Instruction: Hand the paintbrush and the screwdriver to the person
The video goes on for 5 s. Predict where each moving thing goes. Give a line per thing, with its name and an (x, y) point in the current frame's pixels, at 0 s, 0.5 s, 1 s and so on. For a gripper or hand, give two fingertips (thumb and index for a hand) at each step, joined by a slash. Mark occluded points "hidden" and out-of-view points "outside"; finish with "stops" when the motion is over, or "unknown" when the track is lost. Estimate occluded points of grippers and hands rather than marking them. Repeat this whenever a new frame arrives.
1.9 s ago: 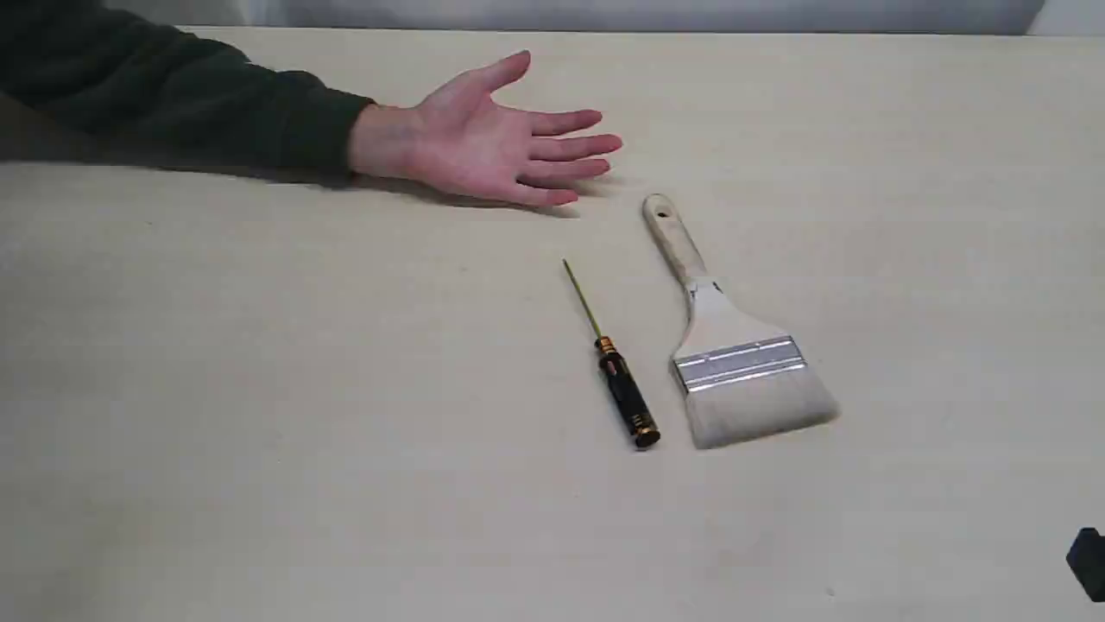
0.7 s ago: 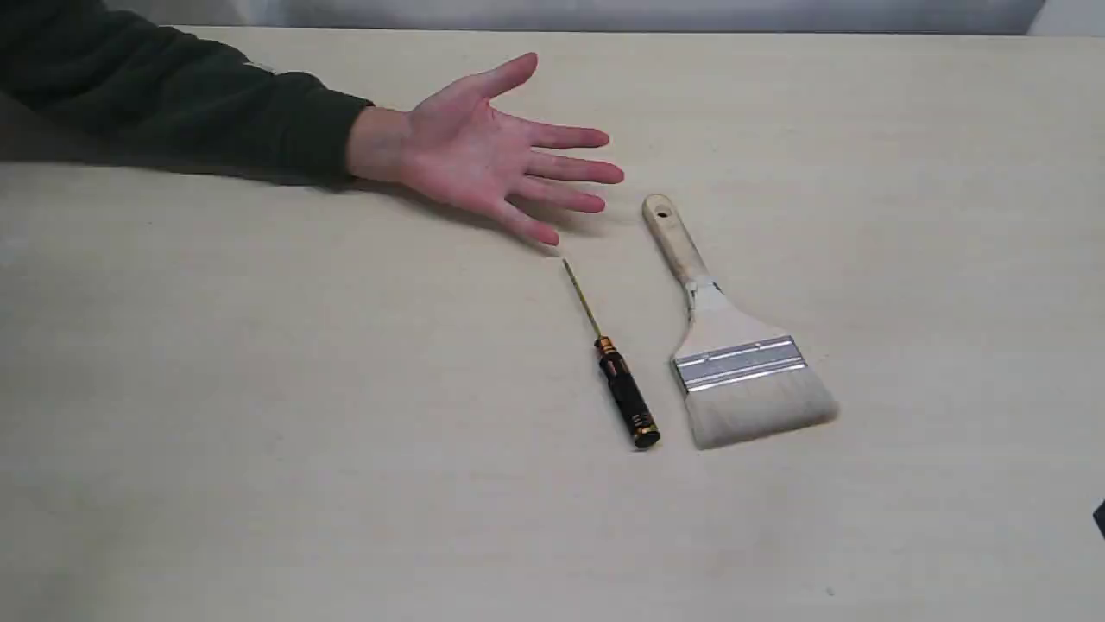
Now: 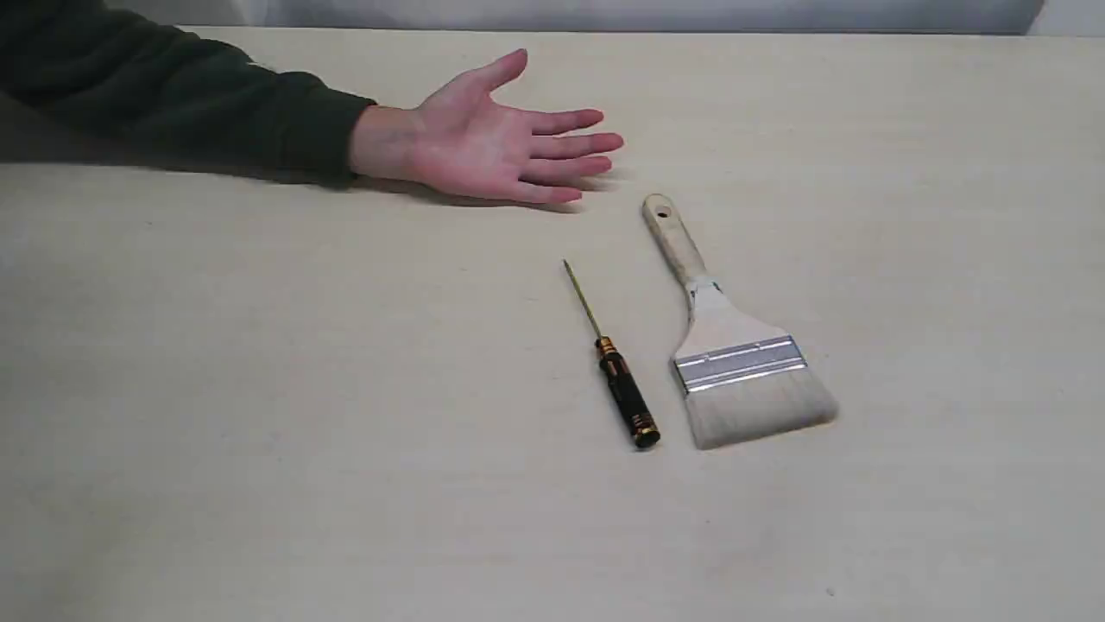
wide paintbrush with wooden handle: (734, 340) (734, 340) (734, 340) (734, 340) (735, 341) (738, 343) (742, 346) (733, 328) (668, 223) (592, 129) (534, 100)
robot's right gripper: outside outside outside outside (721, 151)/(763, 137) (662, 253)/(732, 238) (663, 304)/(729, 289) (691, 316)/(729, 305) (639, 196)/(678, 188) (551, 51)/(590, 43) (500, 58)/(536, 54)

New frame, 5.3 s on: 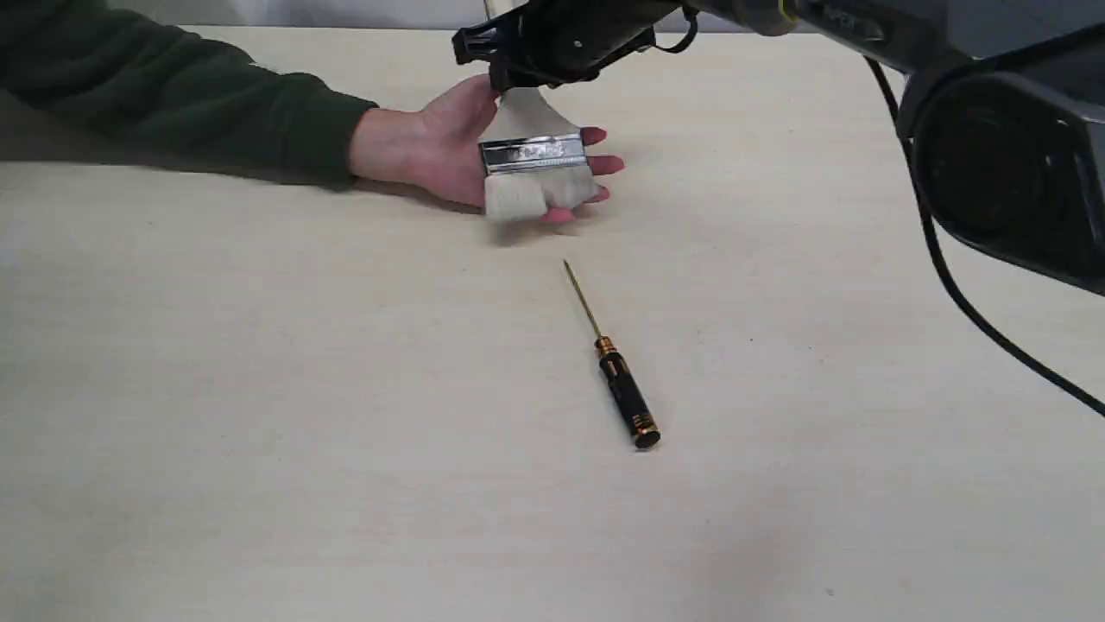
wide paintbrush with wooden handle: (530, 128) (511, 100) hidden hidden hidden hidden hidden hidden hidden hidden hidden
black and gold screwdriver: (616, 370) (616, 370) (616, 370) (616, 370) (616, 370) (616, 370) (616, 368) (618, 365) (614, 343) (569, 227) (524, 111)
person's hand: (502, 76)/(604, 135) (480, 62)/(577, 98) (303, 222)/(344, 260) (125, 383)/(110, 422) (277, 169)/(294, 187) (483, 37)/(544, 75) (535, 64)/(607, 126) stops
robot's right gripper: (494, 80)/(530, 77) (503, 51)/(570, 42) (600, 63)/(670, 52) (598, 267)/(666, 244) (615, 379)/(684, 356) (586, 396)/(653, 373) (599, 405)/(656, 381) (628, 406)/(658, 391) (636, 424)/(665, 409) (607, 364)/(631, 351) (541, 179)/(567, 167)

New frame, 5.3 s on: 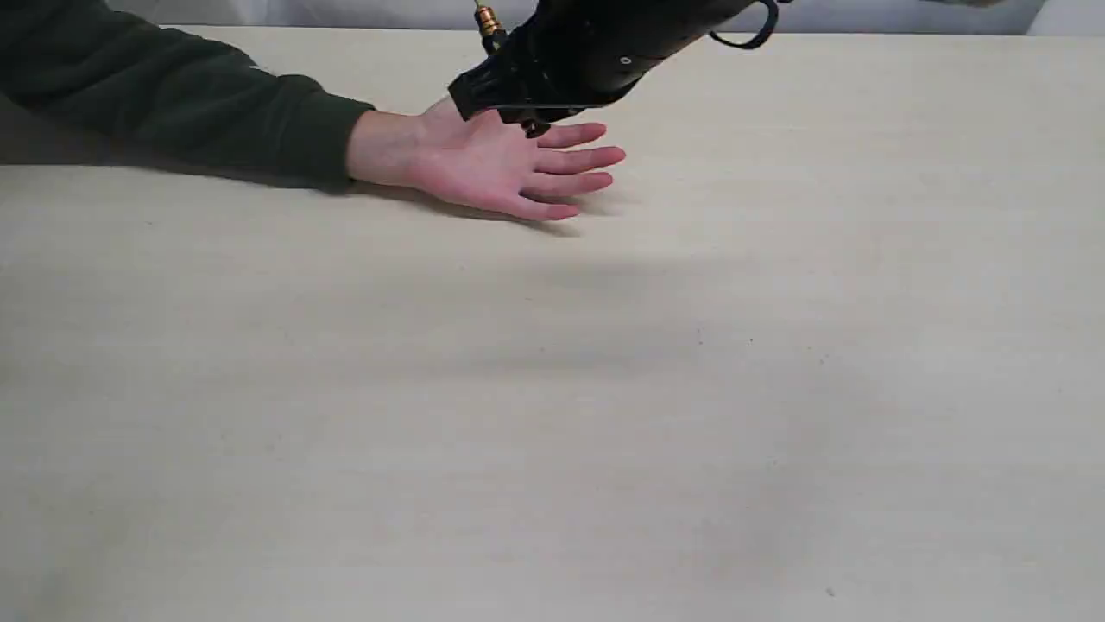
black and gold screwdriver: (497, 41) (504, 73) (511, 114) (470, 35) hidden hidden hidden hidden hidden (3, 420) (4, 421)
person's hand: (528, 67)/(604, 130) (525, 69)/(603, 126) (509, 79)/(596, 126) (385, 8)/(407, 37) (61, 31)/(23, 68) (65, 171)/(32, 212) (68, 311)/(41, 355) (71, 423)/(48, 470) outside outside outside
robot's right gripper: (501, 109)/(528, 99) (511, 123)/(536, 113) (518, 142)/(572, 125) (531, 58)/(591, 41) (634, 73)/(701, 53) (815, 240)/(823, 238) (936, 322)/(943, 320) (994, 355)/(1000, 353) (1044, 354)/(1051, 350) (1032, 366)/(1039, 361) (1031, 367)/(1039, 362)

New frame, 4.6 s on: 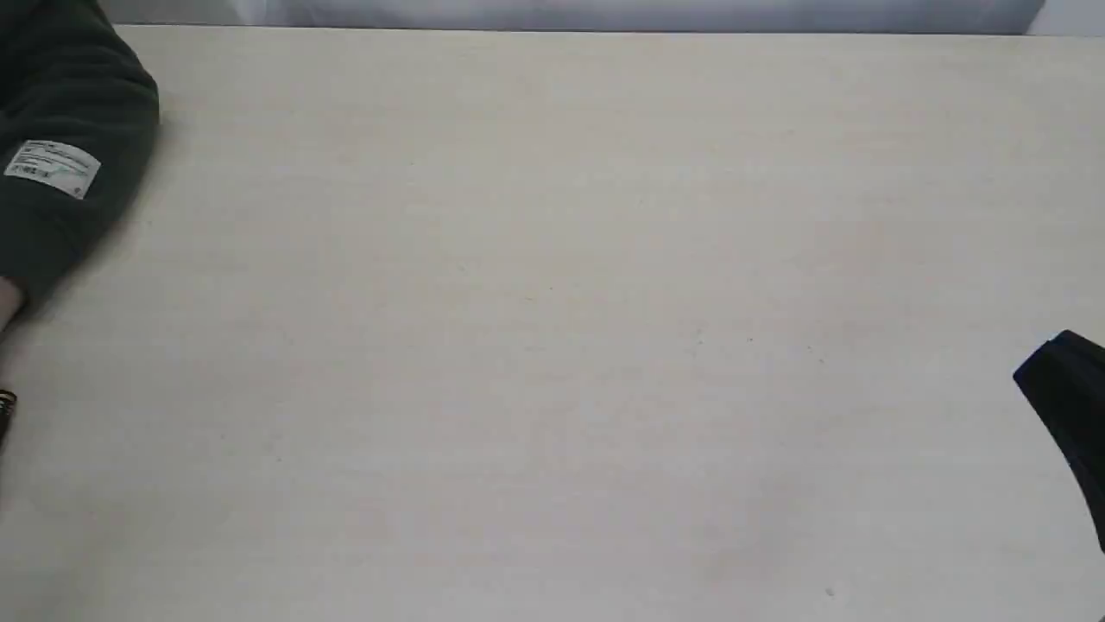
robot's right gripper: (1032, 366)/(1039, 361) (1031, 367)/(1039, 362) outside outside outside outside outside stops

